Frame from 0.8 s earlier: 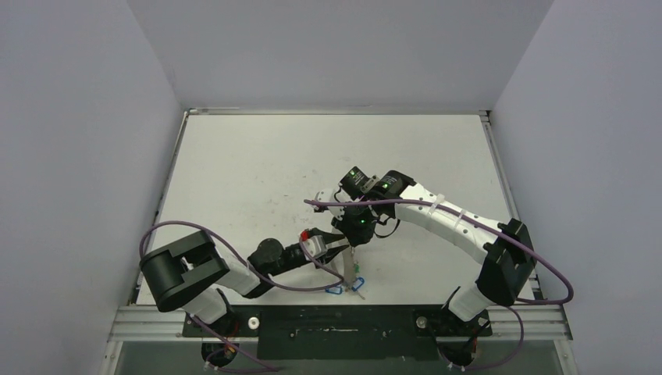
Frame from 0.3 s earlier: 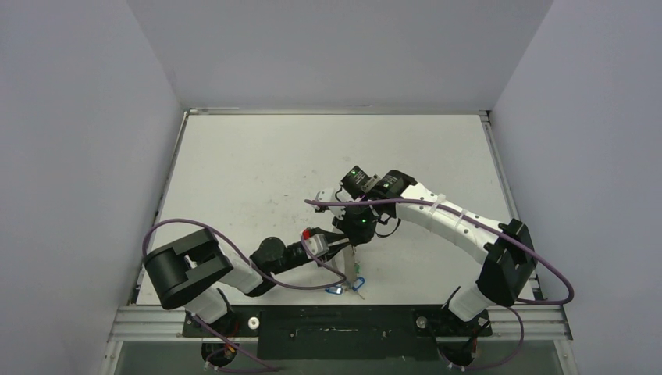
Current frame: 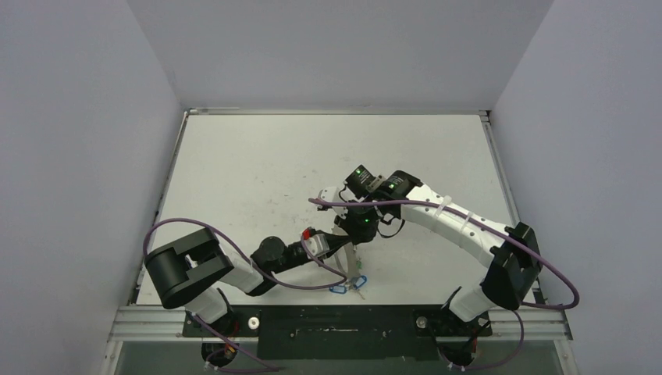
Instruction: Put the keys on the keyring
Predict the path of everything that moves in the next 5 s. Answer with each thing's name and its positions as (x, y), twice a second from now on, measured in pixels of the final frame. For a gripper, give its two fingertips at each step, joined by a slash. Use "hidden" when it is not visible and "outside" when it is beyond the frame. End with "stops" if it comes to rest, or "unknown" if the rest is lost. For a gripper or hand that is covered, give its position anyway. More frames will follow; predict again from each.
large metal keyring with tagged keys: (348, 263) (346, 255) (349, 257) (348, 257) (348, 258) (348, 258) (348, 259) (348, 259) (352, 255) (348, 256) (342, 247)
robot's left gripper: (351, 237)/(352, 239) (347, 234)/(348, 236) (346, 233)/(347, 235) (346, 234)/(347, 236) (346, 234)/(347, 236) (345, 234)/(346, 236) (345, 234)/(346, 236) (345, 235)/(346, 237) (343, 228)/(347, 238) (331, 224)/(339, 238) (306, 219)/(326, 239)
robot's right gripper: (354, 242)/(355, 240) (355, 235)/(356, 231) (357, 244)/(360, 233) (352, 232)/(355, 221) (350, 233)/(351, 223) (351, 236)/(351, 228) (350, 240)/(351, 231) (348, 240)/(348, 239) (349, 236)/(349, 234) (352, 230)/(352, 228) (353, 227)/(353, 225)

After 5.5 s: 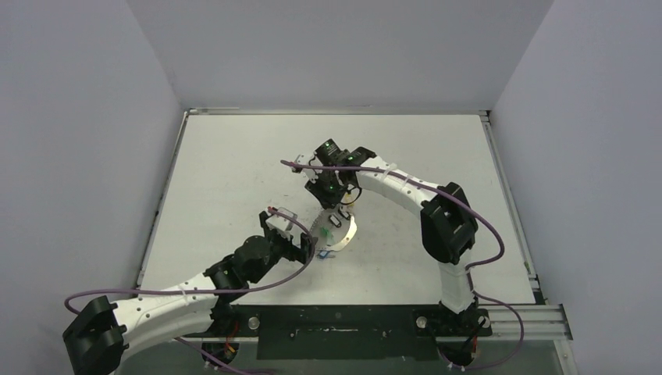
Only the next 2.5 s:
robot's left gripper: (290, 222)/(317, 237) (263, 211)/(291, 213) (220, 206)/(250, 198) (209, 210)/(240, 201) (206, 218)/(237, 213) (207, 200)/(237, 195)
robot's right gripper: (325, 207)/(327, 202) (355, 198)/(378, 185) (416, 209)/(448, 209) (427, 206)/(458, 208) (426, 197)/(457, 201) (425, 189)/(455, 193)

